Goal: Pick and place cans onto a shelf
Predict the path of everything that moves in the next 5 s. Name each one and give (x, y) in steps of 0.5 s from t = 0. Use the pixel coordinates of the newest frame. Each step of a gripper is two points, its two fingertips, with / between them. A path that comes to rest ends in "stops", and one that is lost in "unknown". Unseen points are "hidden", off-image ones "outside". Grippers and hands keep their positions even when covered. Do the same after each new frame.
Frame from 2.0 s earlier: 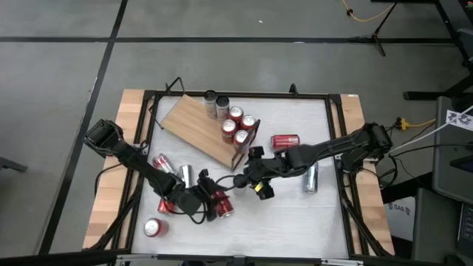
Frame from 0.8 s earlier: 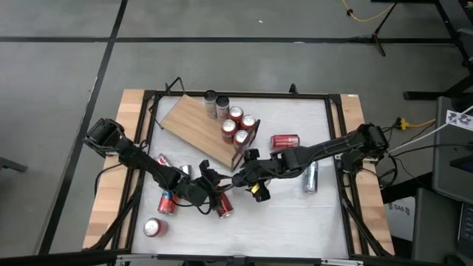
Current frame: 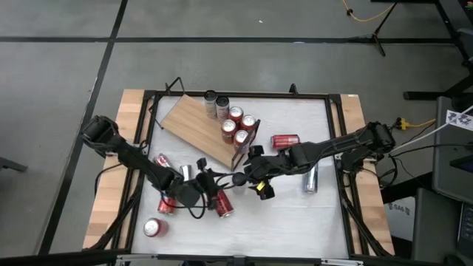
slim silver can with dark top: (239, 183) (239, 183) (239, 183) (239, 183) (239, 183) (239, 183) (239, 183) (239, 183) (239, 183) (239, 183) (228, 180)
robot's left gripper: (227, 174)/(230, 182) (228, 175)/(230, 183) (228, 174)/(231, 189) (228, 174)/(232, 194) (237, 172)/(241, 192) (238, 168)/(243, 187) (238, 169)/(243, 188) (239, 169)/(243, 187) (239, 171)/(244, 188) (240, 176)/(243, 187) (232, 174)/(233, 186)

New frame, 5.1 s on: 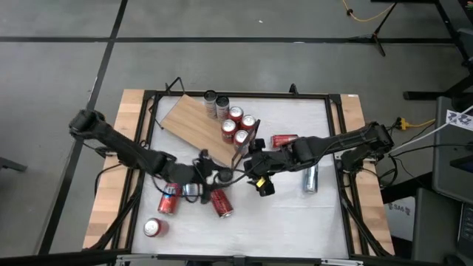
slim silver can with dark top: (225, 179) (197, 135) (188, 109) (192, 100) (194, 99) (196, 97) stops
robot's left gripper: (228, 170)/(229, 182) (197, 124)/(200, 137) (187, 100)/(192, 111) (192, 91)/(195, 100) (195, 87)/(198, 95) (199, 87)/(201, 95) (199, 88)/(201, 96) (198, 90)/(201, 98) stops
robot's right gripper: (247, 181)/(243, 159) (245, 167)/(242, 143) (242, 145)/(242, 122) (242, 140)/(241, 118) stops

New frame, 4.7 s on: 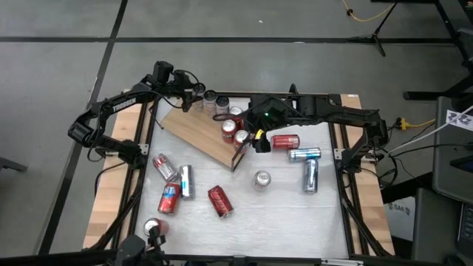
robot's left gripper: (199, 90)/(202, 100) (199, 90)/(202, 100) (199, 89)/(203, 101) (199, 90)/(203, 102) (195, 82)/(200, 94) (180, 73)/(190, 84) (173, 84)/(184, 94) (181, 88)/(191, 98) (183, 89)/(193, 100) (180, 89)/(189, 100) (194, 107)/(199, 120)
robot's right gripper: (243, 141)/(241, 118) (243, 141)/(241, 118) (243, 141)/(241, 118) (243, 141)/(241, 118) (243, 141)/(241, 118) (243, 141)/(241, 118) (243, 141)/(241, 118) (243, 141)/(241, 118) (243, 141)/(241, 118) (243, 139)/(242, 117) (249, 149)/(246, 127)

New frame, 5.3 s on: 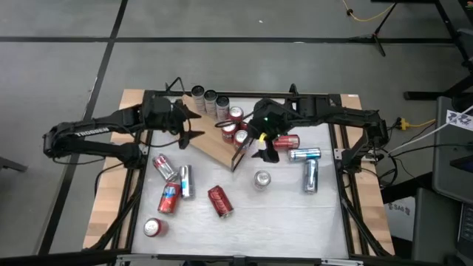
red can with blue marking: (169, 198) (169, 198) (169, 198) (169, 198) (169, 198) (169, 198) (170, 198) (172, 198) (175, 196) (178, 191) (181, 187)
slim blue and silver can: (186, 182) (186, 182) (186, 182) (186, 182) (186, 182) (186, 182) (188, 181) (192, 181) (197, 180) (199, 180) (201, 180)
robot's left gripper: (201, 118)/(205, 132) (205, 135)/(205, 151) (203, 143)/(205, 156) (177, 181)/(187, 183) (158, 189)/(171, 194) (159, 192)/(172, 199) (163, 193)/(176, 200) (167, 191)/(180, 199) (170, 189)/(183, 197) (173, 187)/(185, 194) (176, 184)/(187, 190)
robot's right gripper: (252, 159)/(249, 139) (265, 173)/(261, 151) (267, 168)/(265, 146) (264, 168)/(259, 146) stops

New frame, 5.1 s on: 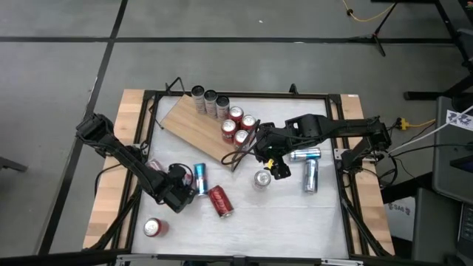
red can with blue marking: (181, 186) (186, 176) (192, 160) (195, 140) (200, 134) (206, 139) stops
slim blue and silver can: (201, 180) (203, 180) (203, 180) (200, 180) (195, 181) (188, 181) (182, 182) (177, 183) stops
robot's left gripper: (177, 182)/(188, 188) (182, 174)/(193, 179) (188, 157)/(199, 162) (190, 131)/(203, 136) (194, 129)/(207, 134) (202, 136)/(214, 140) (202, 136)/(215, 140) stops
robot's right gripper: (264, 168)/(258, 146) (264, 168)/(258, 146) (259, 168)/(253, 146) (256, 168)/(250, 146) (236, 149)/(235, 126) (223, 135)/(224, 113) (215, 138)/(216, 117) stops

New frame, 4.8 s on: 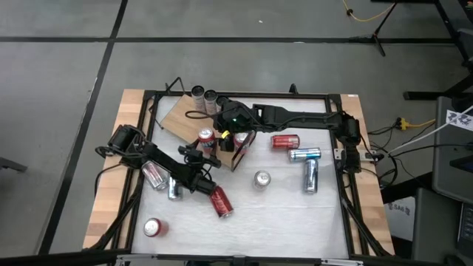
robot's left gripper: (202, 137)/(216, 142) (203, 139)/(216, 144) (203, 138)/(216, 144) (203, 138)/(216, 144) (202, 139)/(219, 145) (202, 139)/(218, 145) (201, 137)/(218, 145) (199, 134)/(216, 141) (193, 125)/(211, 135) (187, 113)/(202, 127) (187, 114)/(200, 129)
robot's right gripper: (212, 137)/(214, 117) (212, 137)/(214, 117) (212, 137)/(214, 117) (212, 137)/(214, 117) (212, 137)/(214, 117) (212, 137)/(214, 117) (212, 137)/(214, 116) (211, 135)/(214, 114) (218, 132)/(220, 110) (237, 137)/(239, 116) (261, 137)/(268, 116)

